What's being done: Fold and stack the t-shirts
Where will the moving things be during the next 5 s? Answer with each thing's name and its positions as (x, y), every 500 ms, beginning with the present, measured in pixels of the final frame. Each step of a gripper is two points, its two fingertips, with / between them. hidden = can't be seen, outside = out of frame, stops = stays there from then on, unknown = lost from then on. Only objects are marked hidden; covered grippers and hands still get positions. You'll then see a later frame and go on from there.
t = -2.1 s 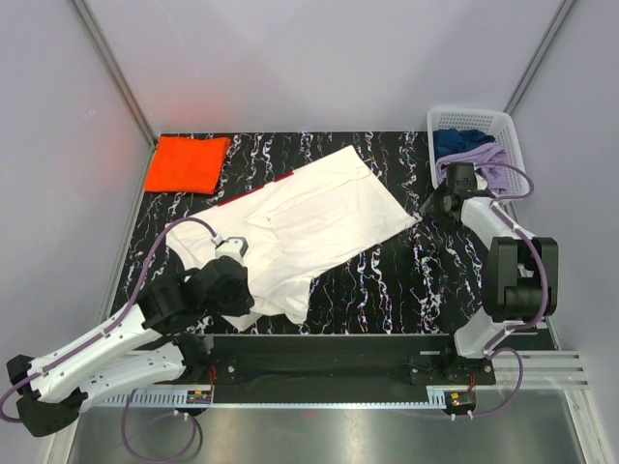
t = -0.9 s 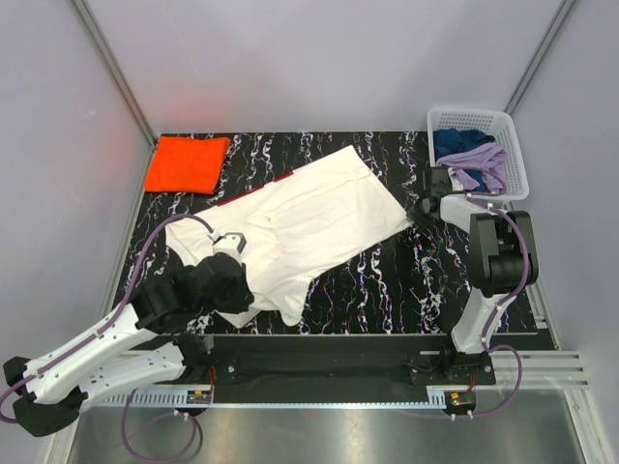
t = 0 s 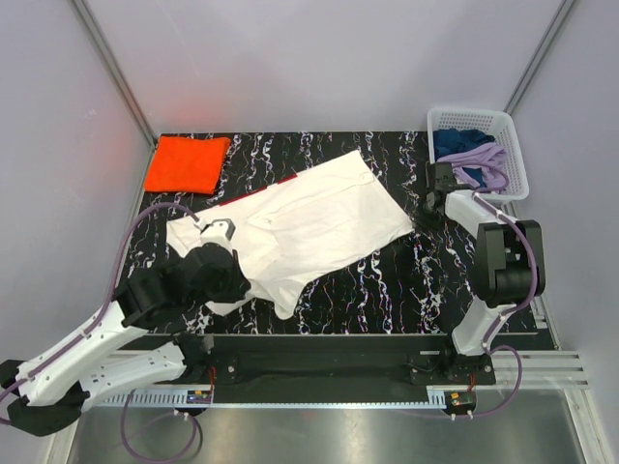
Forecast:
white t-shirt: (293, 230) (288, 228) (284, 227) (281, 225) (280, 223) (279, 222) (278, 221) stops
robot's left gripper: (249, 283)/(249, 283) (223, 254)/(223, 254) (211, 223)/(211, 223) (207, 200)/(207, 200) (203, 195)/(203, 195) (200, 190)/(200, 190) (199, 188)/(199, 188) (196, 183)/(196, 183) (199, 186)/(199, 186) (165, 182)/(194, 173) (195, 284)/(215, 265)
robot's right gripper: (416, 227)/(416, 227) (410, 207)/(410, 207) (398, 192)/(398, 192) (388, 180)/(388, 180) (381, 175)/(381, 175) (376, 172)/(376, 172) (375, 171)/(375, 171) (373, 166)/(373, 166) (369, 167)/(371, 168) (372, 155)/(387, 164) (379, 195)/(398, 204)

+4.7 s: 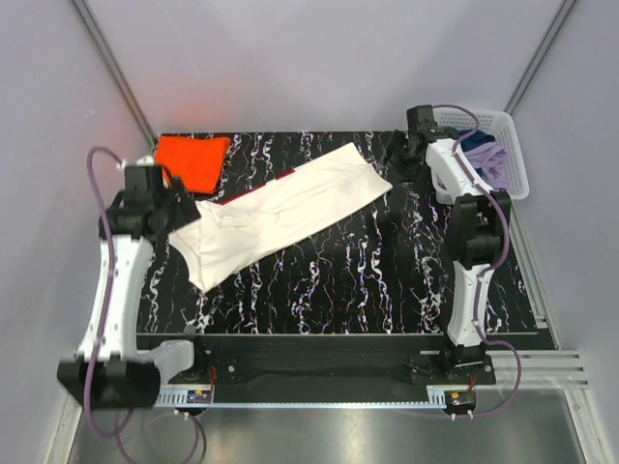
white t-shirt: (277, 218) (277, 218) (277, 218) (277, 217) (277, 216) (277, 215) (277, 222) (283, 236) stops
robot's left gripper: (168, 228)/(194, 215) (202, 289)/(220, 266) (211, 306)/(223, 276) (209, 302)/(215, 275) (205, 293)/(207, 282) (201, 278)/(201, 278) (199, 292)/(199, 291) (189, 317)/(201, 295) (183, 272)/(203, 253) (183, 277)/(201, 259) (193, 294)/(203, 275)
robot's right gripper: (378, 171)/(395, 180) (380, 195)/(399, 205) (381, 191)/(398, 202) (379, 188)/(395, 198) (377, 187)/(390, 196) (380, 189)/(386, 194) (389, 200)/(389, 200) (399, 229)/(409, 234) (341, 194)/(362, 195) (262, 207)/(276, 199) (228, 235)/(238, 223)

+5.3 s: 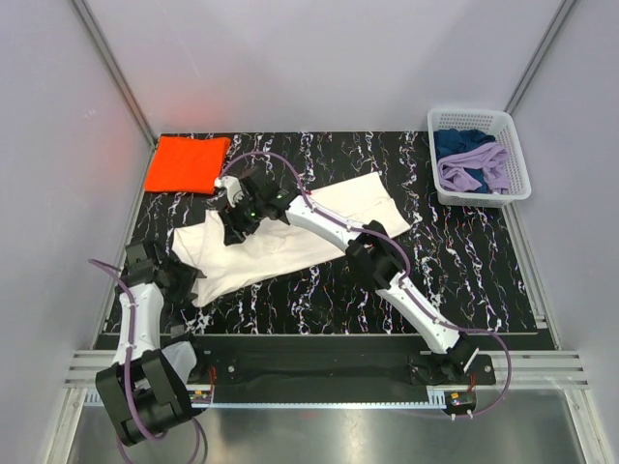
robot's left gripper: (195, 294)/(203, 277) (199, 297)/(203, 286) (201, 296)/(202, 295) (202, 304)/(202, 304) (184, 300)/(188, 289) (209, 258)/(214, 249) (206, 252)/(212, 243) (203, 261)/(210, 251) (205, 267)/(211, 256) (214, 287)/(220, 276) (196, 283)/(204, 270)
robot's right gripper: (226, 244)/(235, 233) (233, 235)/(238, 229) (240, 220)/(240, 220) (260, 202)/(261, 201) (253, 210)/(273, 199) (261, 219)/(275, 216) (232, 265)/(234, 265) (233, 290)/(234, 290) (237, 284)/(238, 284) (284, 260)/(285, 260) (283, 254)/(285, 254)

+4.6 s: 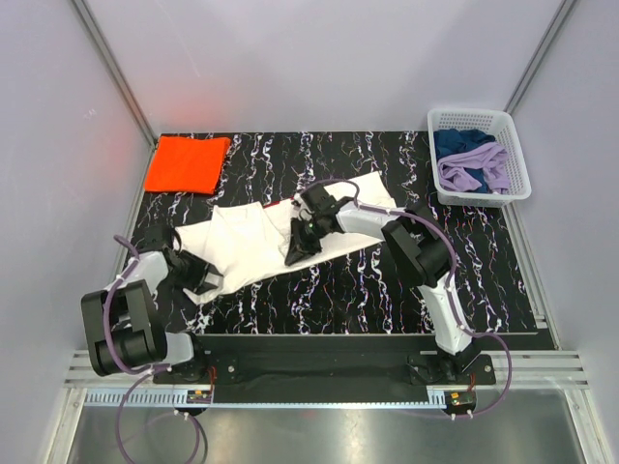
white t-shirt: (287, 237) (287, 237) (293, 234) (298, 232) (299, 231) stops
robot's left gripper: (214, 287)/(219, 276) (196, 278)/(204, 265) (210, 264)/(217, 252) (195, 270)/(204, 255) (215, 216)/(226, 204) (213, 198)/(225, 188) (224, 202)/(233, 195) (230, 204)/(231, 204) (235, 195)/(235, 195) (248, 236)/(248, 236) (244, 253)/(254, 249)
robot's right gripper: (287, 264)/(288, 264) (280, 249)/(283, 250) (274, 245)/(277, 245) (294, 231)/(299, 234) (276, 188)/(291, 192) (280, 202)/(291, 204) (285, 200)/(296, 202) (295, 185)/(305, 187) (299, 196)/(310, 199) (299, 197)/(309, 201) (278, 192)/(288, 196)

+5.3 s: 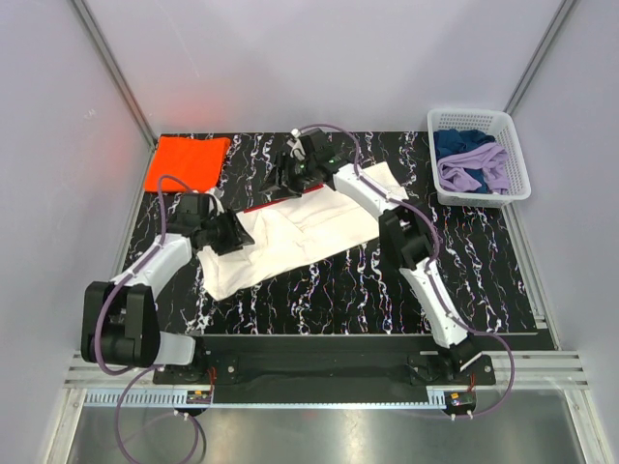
robot's left gripper: (242, 246)/(252, 240) (241, 246)/(249, 238) (237, 246)/(245, 237) (237, 250)/(245, 241) (236, 252)/(243, 244) (234, 256)/(242, 247) (234, 256)/(242, 247) (234, 254)/(248, 243) (242, 259)/(258, 251) (245, 263)/(258, 257) (252, 258)/(254, 257)
robot's right gripper: (261, 192)/(273, 197) (262, 201)/(272, 201) (257, 212)/(265, 210) (261, 216)/(270, 213) (262, 216)/(268, 213) (266, 214)/(269, 212) (285, 239)/(290, 236) (293, 232)/(310, 226) (286, 228)/(305, 240) (284, 225)/(297, 237) (285, 229)/(293, 237)

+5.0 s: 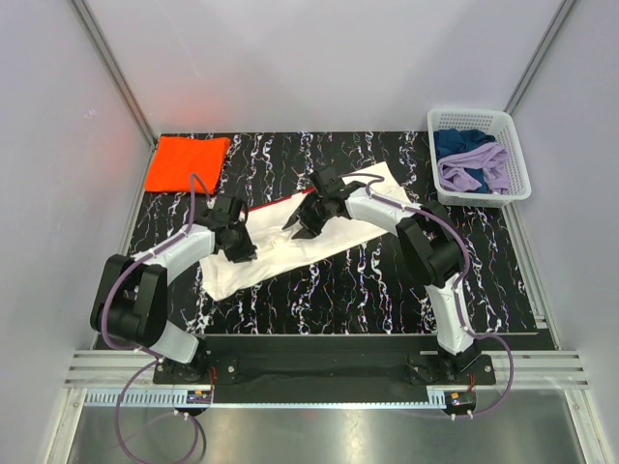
robot's left gripper: (252, 258)/(255, 256) (243, 240)/(243, 240) (237, 245)/(237, 245) (234, 265)/(252, 262) (246, 251)/(248, 250) (235, 256)/(246, 250) (251, 248)/(277, 231) (264, 237)/(279, 208) (258, 250)/(265, 223) (258, 255)/(263, 230) (253, 250)/(262, 228)
robot's right gripper: (285, 229)/(293, 237) (281, 222)/(281, 222) (289, 227)/(289, 228) (296, 240)/(304, 244) (284, 229)/(285, 229) (281, 224)/(285, 225) (304, 200)/(327, 192) (333, 221)/(342, 198) (334, 226)/(336, 203) (337, 230)/(340, 207) (335, 232)/(340, 209)

